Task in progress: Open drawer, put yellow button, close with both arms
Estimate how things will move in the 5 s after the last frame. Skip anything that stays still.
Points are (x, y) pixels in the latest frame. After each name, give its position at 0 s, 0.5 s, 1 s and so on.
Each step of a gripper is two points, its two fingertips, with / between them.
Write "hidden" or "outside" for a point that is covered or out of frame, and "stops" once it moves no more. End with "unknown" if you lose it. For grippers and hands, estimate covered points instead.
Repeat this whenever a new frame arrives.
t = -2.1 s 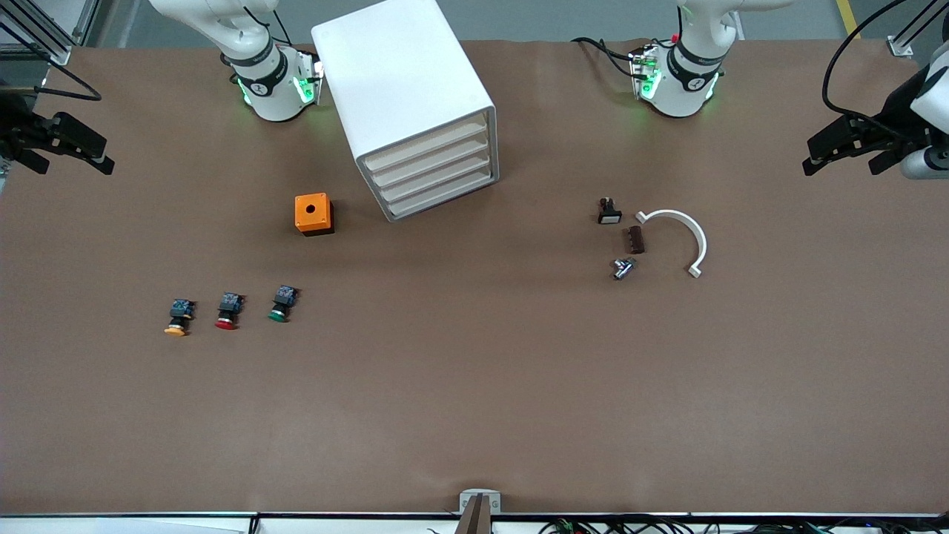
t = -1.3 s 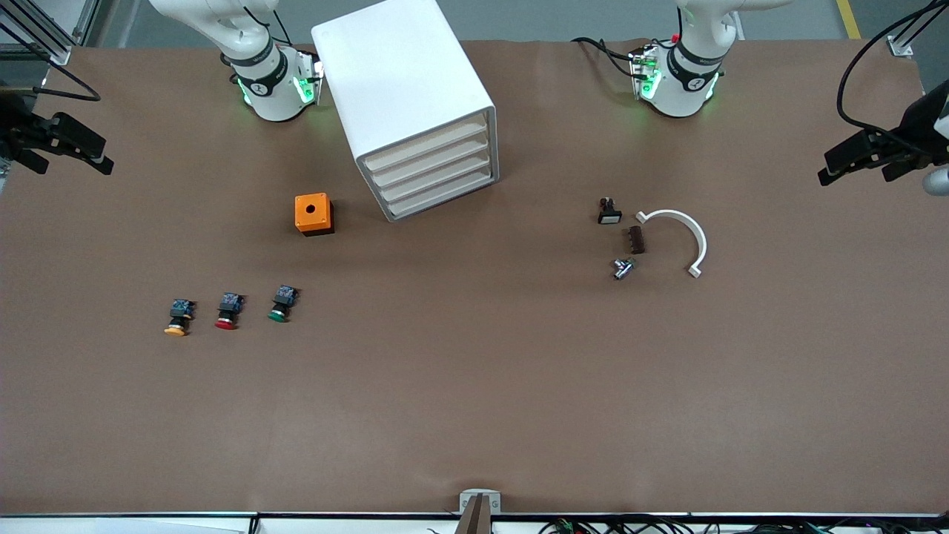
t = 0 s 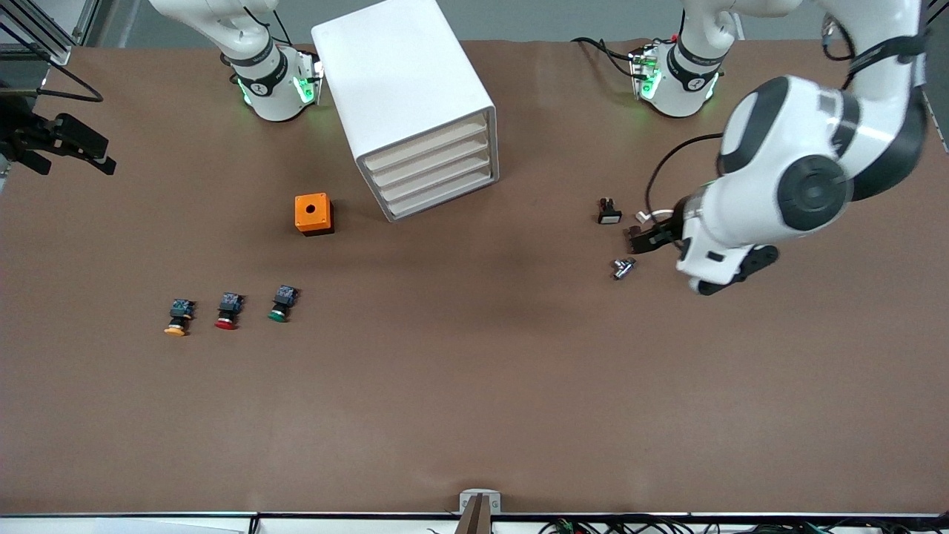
white cabinet drawer: (402, 83) (402, 83) (402, 83) (402, 83) (402, 83) (402, 83) (402, 83) (402, 84) (404, 87) (408, 96) (424, 130)
robot's left gripper: (641, 239)/(686, 216) (557, 234)/(594, 202) (524, 232)/(547, 191) (492, 212)/(504, 170) (475, 197)/(479, 163) (466, 166)/(468, 143) (459, 146)/(461, 125) (456, 134)/(457, 124) (457, 130)/(457, 124) (463, 141)/(463, 135) (482, 175)/(483, 169)
robot's right gripper: (51, 169)/(111, 169) (52, 169)/(112, 169) (51, 169)/(111, 169) (43, 167)/(104, 167) (67, 202)/(123, 205) (78, 231)/(131, 234) (74, 240)/(126, 244) (88, 275)/(136, 280) (123, 300)/(165, 307) (149, 307)/(187, 313) (163, 303)/(200, 309)

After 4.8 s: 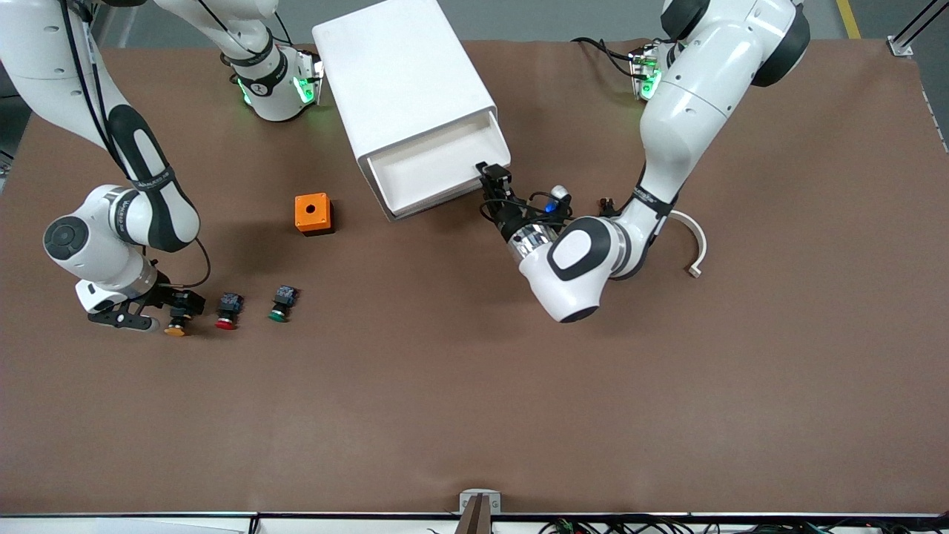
yellow push button: (179, 316) (179, 316) (179, 316) (178, 313) (187, 283) (280, 229) (377, 185) (420, 178) (443, 176) stops
white cabinet drawer: (421, 125) (430, 142) stops
robot's left gripper: (478, 167)/(478, 161) (489, 185)/(489, 179) (497, 194)/(497, 188) (499, 201)/(501, 187) (500, 226)/(517, 189) (526, 248)/(557, 213) (528, 268)/(566, 238) (509, 272)/(550, 246) (489, 262)/(527, 236) (473, 254)/(512, 230) (468, 259)/(509, 239)
robot's right gripper: (160, 304)/(197, 310) (167, 304)/(198, 309) (177, 307)/(194, 309) (178, 302)/(194, 305) (188, 267)/(204, 274) (310, 204)/(324, 217) (393, 164)/(405, 178) (433, 166)/(444, 181) (456, 159)/(467, 173) (439, 149)/(468, 177) (338, 164)/(386, 185)

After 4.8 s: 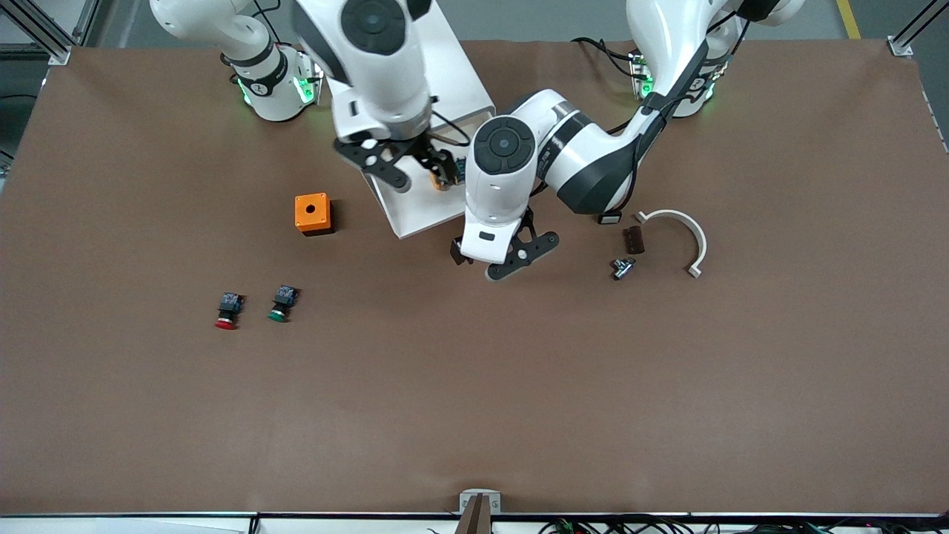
white cabinet drawer: (432, 148) (429, 145) (427, 141) (424, 135) (416, 115) (407, 96) (403, 85) stops
robot's left gripper: (470, 258)/(509, 235) (465, 258)/(505, 239) (451, 245)/(491, 225) (429, 219)/(469, 202) (409, 184)/(447, 167) (399, 168)/(437, 151) (400, 170)/(437, 152) (417, 206)/(453, 183) (460, 250)/(495, 222) (489, 273)/(524, 244) (567, 267)/(610, 241)
robot's right gripper: (400, 152)/(440, 177) (253, 187)/(305, 200) (119, 215)/(174, 216) (58, 214)/(115, 218) (44, 209)/(103, 211) (43, 184)/(104, 185) (27, 182)/(85, 183) (38, 178)/(98, 176) (33, 174)/(92, 173) (11, 169)/(71, 171) (9, 166)/(71, 168)

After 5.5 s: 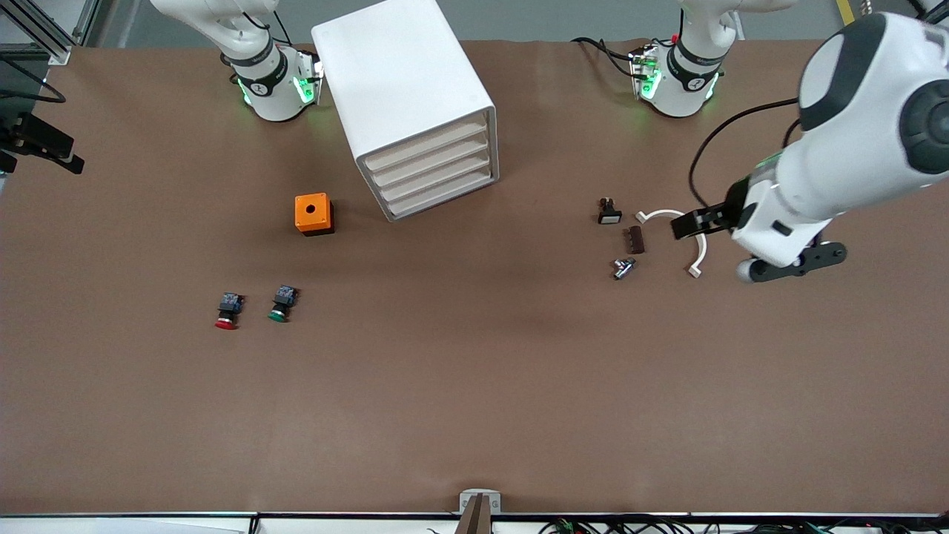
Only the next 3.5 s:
robot's left gripper: (677, 233)/(729, 221) (761, 197)/(815, 194) (774, 190)/(827, 189) (783, 205)/(838, 205) (823, 223)/(885, 221) (827, 230)/(891, 229) (816, 226)/(879, 225) (810, 215)/(871, 212)

